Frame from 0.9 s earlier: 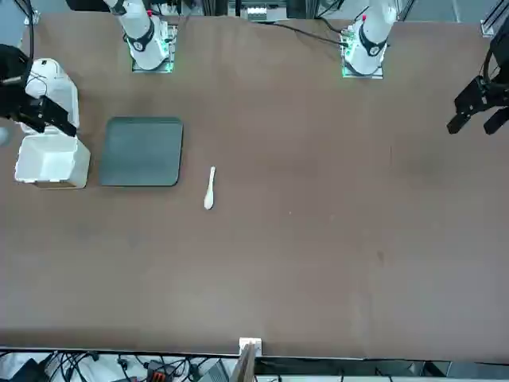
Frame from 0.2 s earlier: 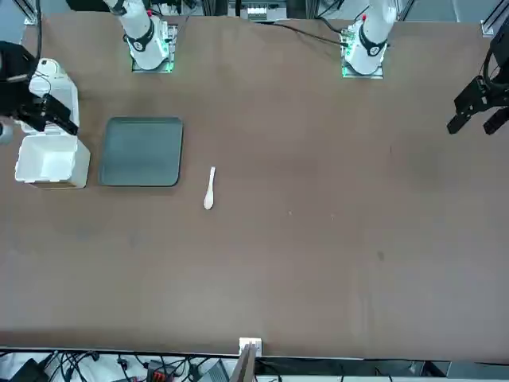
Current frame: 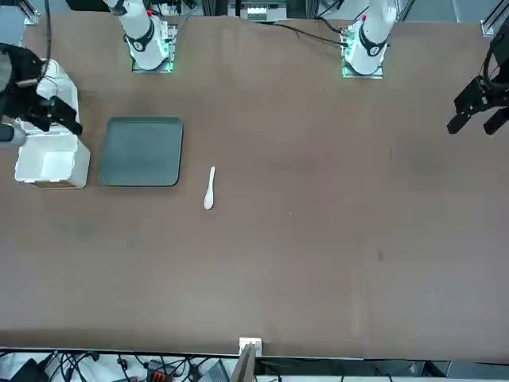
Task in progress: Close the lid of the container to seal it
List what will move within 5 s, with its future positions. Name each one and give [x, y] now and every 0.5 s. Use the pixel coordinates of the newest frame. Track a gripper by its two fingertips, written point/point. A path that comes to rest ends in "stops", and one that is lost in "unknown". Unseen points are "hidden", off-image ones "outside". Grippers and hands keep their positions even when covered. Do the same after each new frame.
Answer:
white plastic container with hinged lid: [50, 135] [50, 135] [50, 135] [50, 135] [50, 135] [50, 135] [50, 135] [50, 135] [49, 140] [47, 147] [46, 153]
left gripper: [80, 132]/[46, 130] [99, 131]/[68, 132] [116, 130]/[88, 132] [113, 130]/[89, 127] [104, 130]/[84, 120] [95, 128]/[79, 113] [88, 125]/[74, 109] [81, 122]/[69, 107] [74, 122]/[64, 106] [68, 122]/[60, 107] [60, 125]/[51, 112]

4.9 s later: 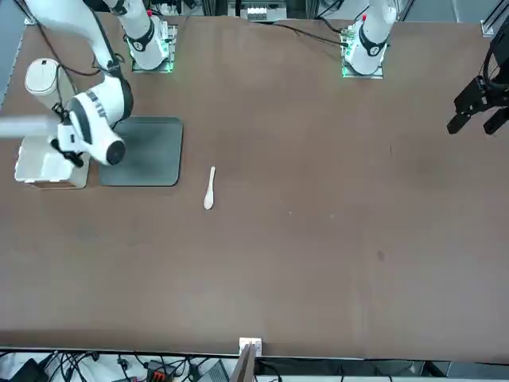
left gripper: [64, 122]/[56, 107] [48, 134]/[34, 125] [33, 147]/[12, 142] [30, 154]/[8, 149] [31, 160]/[10, 153] [32, 164]/[12, 157] [35, 169]/[15, 161] [38, 173]/[18, 166] [39, 172]/[18, 165] [39, 171]/[18, 164] [28, 158]/[9, 152]

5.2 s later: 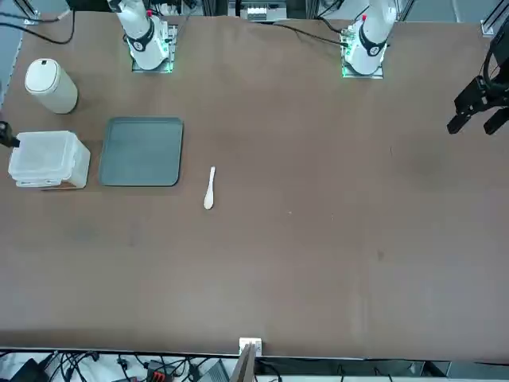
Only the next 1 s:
left gripper: [18, 145]/[0, 139] [21, 134]/[2, 132] [41, 131]/[9, 128]

